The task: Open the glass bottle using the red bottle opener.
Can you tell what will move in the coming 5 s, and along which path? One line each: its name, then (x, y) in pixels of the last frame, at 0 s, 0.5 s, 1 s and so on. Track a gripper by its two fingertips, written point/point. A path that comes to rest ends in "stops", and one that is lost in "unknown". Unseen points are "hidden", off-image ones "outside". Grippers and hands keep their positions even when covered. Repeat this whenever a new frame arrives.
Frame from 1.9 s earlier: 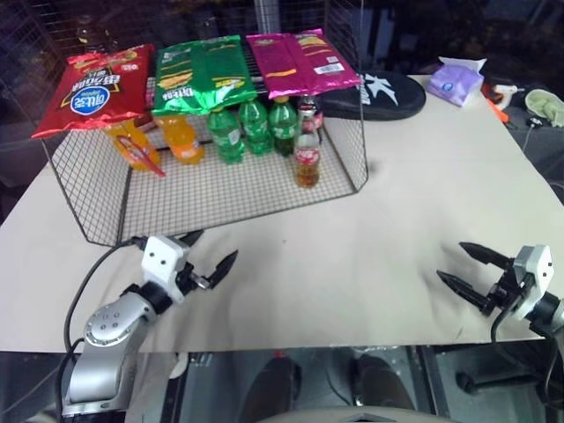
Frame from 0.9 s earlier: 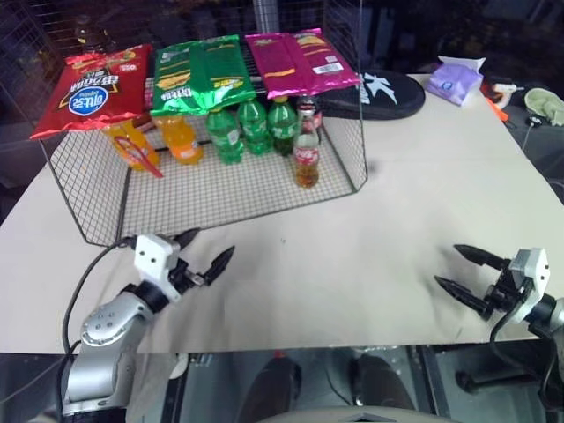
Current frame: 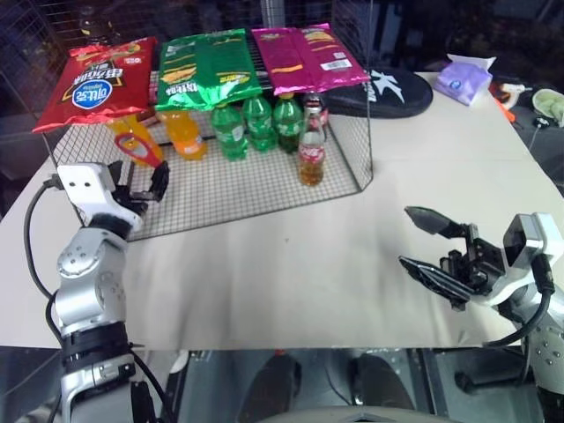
red bottle opener: (138, 152) (136, 151) (138, 148) (136, 146) (148, 160) (220, 180) (292, 200) (307, 203) (309, 207) (356, 200) (400, 189)
glass cola bottle: (311, 150) (309, 149) (308, 149) (308, 149) (304, 150) (302, 149) (301, 149) (299, 149) (297, 149) (300, 149) (304, 148)
red metal bottle cap: (313, 107) (311, 105) (308, 105) (308, 105) (304, 106) (302, 106) (300, 106) (298, 106) (296, 106) (299, 106) (305, 106)
left gripper: (122, 161)/(166, 161) (130, 152)/(163, 148) (146, 151)/(153, 150) (149, 149)/(155, 149) (163, 163)/(169, 162) (231, 185)/(237, 187) (299, 207)/(305, 211) (314, 211)/(320, 215) (315, 211)/(321, 214) (289, 201)/(296, 205) (275, 183)/(289, 188)
right gripper: (398, 257)/(405, 208) (391, 247)/(403, 200) (386, 241)/(400, 197) (388, 250)/(402, 210) (386, 252)/(403, 213) (344, 249)/(361, 218) (301, 246)/(320, 222) (301, 237)/(311, 225) (308, 237)/(313, 231) (351, 226)/(355, 222) (388, 213)/(392, 209)

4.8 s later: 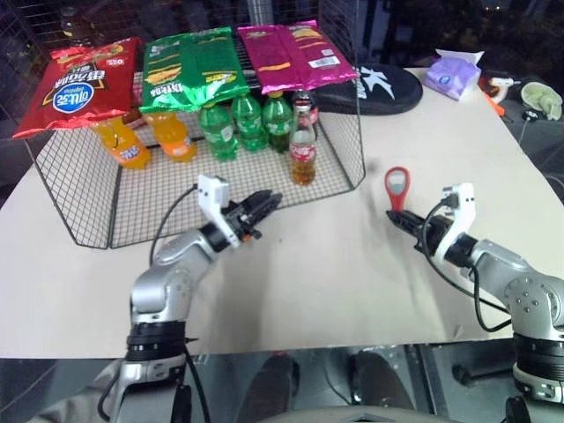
red bottle opener: (397, 189) (403, 189) (408, 189) (412, 189) (408, 190) (401, 192) (393, 194) (384, 195) stops
glass cola bottle: (302, 149) (307, 148) (311, 146) (315, 145) (303, 151) (297, 166) (294, 188) (291, 209) (290, 214) stops
red metal bottle cap: (302, 106) (310, 105) (317, 105) (323, 104) (308, 108) (299, 124) (293, 147) (288, 171) (286, 177) stops
left gripper: (271, 190)/(282, 195) (283, 173)/(300, 179) (294, 155)/(318, 163) (305, 139)/(331, 147) (294, 144)/(320, 152) (287, 157)/(314, 168) (285, 175)/(312, 190) (282, 194)/(310, 213) (280, 192)/(310, 215) (279, 182)/(312, 210) (281, 178)/(313, 203)
right gripper: (386, 213)/(390, 210) (390, 212)/(395, 209) (395, 211)/(399, 208) (398, 211)/(403, 208) (395, 213)/(399, 209) (389, 214)/(393, 211) (382, 216)/(387, 212) (375, 217)/(380, 214) stops

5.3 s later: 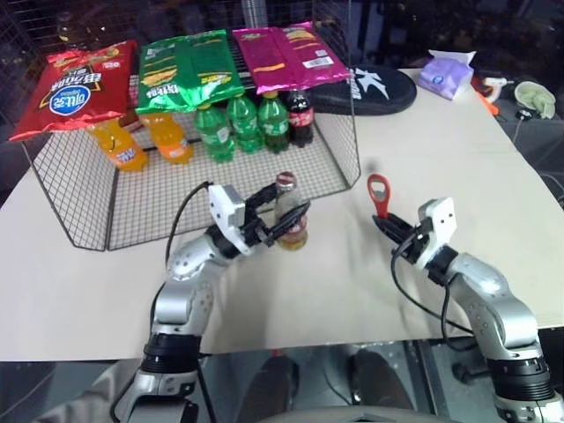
red bottle opener: (380, 196) (363, 178) (341, 168) (326, 170) (314, 174) (300, 178) stops
right gripper: (373, 218)/(378, 213) (360, 199)/(367, 193) (343, 183)/(350, 175) (332, 181)/(337, 172) (324, 182)/(327, 172) (315, 185)/(316, 172) (314, 187)/(315, 174) (314, 187)/(315, 174) (313, 188)/(314, 176) (313, 187)/(312, 174) (316, 181)/(314, 167)

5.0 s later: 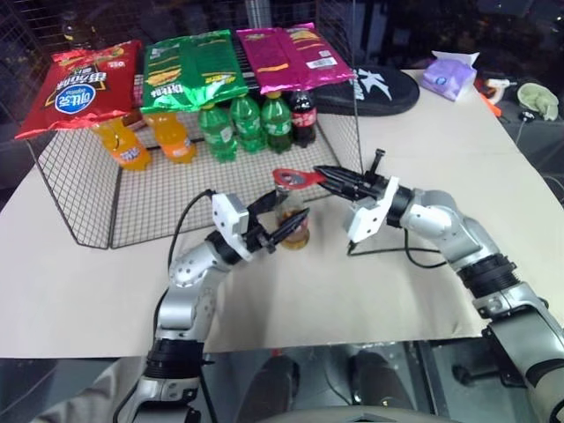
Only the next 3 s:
red bottle opener: (298, 179) (290, 178) (298, 177) (341, 151) (345, 172) (346, 182) (350, 183)
red metal bottle cap: (285, 181) (283, 182) (297, 274) stops
right gripper: (316, 181)/(314, 167) (312, 174)/(306, 159) (320, 174)/(314, 159) (348, 160)/(352, 152) (347, 189)/(352, 183) (344, 203)/(349, 198) (347, 204)/(352, 199)

